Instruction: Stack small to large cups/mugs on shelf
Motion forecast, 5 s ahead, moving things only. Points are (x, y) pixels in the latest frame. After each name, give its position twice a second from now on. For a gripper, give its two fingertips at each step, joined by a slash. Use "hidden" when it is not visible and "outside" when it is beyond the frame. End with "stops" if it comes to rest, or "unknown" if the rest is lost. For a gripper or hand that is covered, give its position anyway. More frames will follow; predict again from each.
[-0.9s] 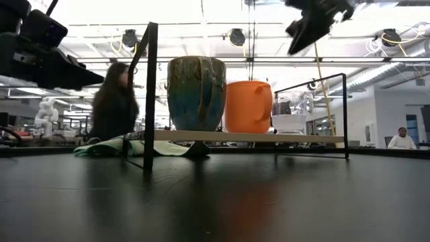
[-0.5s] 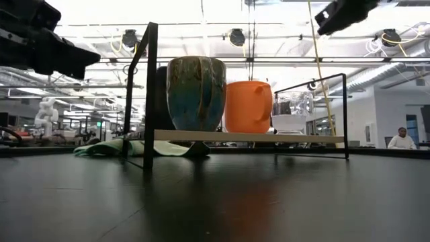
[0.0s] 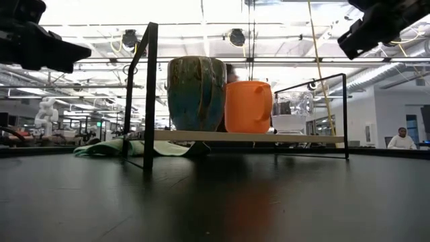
left gripper: (91, 52)/(71, 69) (93, 48)/(67, 63) (105, 62)/(78, 72) (103, 61)/(81, 76) (102, 62)/(83, 77) (98, 65)/(83, 77) (95, 60)/(81, 76) stops
right gripper: (349, 56)/(339, 42) (356, 51)/(349, 36) (358, 55)/(351, 41) (356, 58)/(350, 37) (353, 66)/(349, 50) (354, 62)/(351, 49) (355, 51)/(354, 40) (355, 49)/(354, 38) (355, 42)/(354, 32) stops

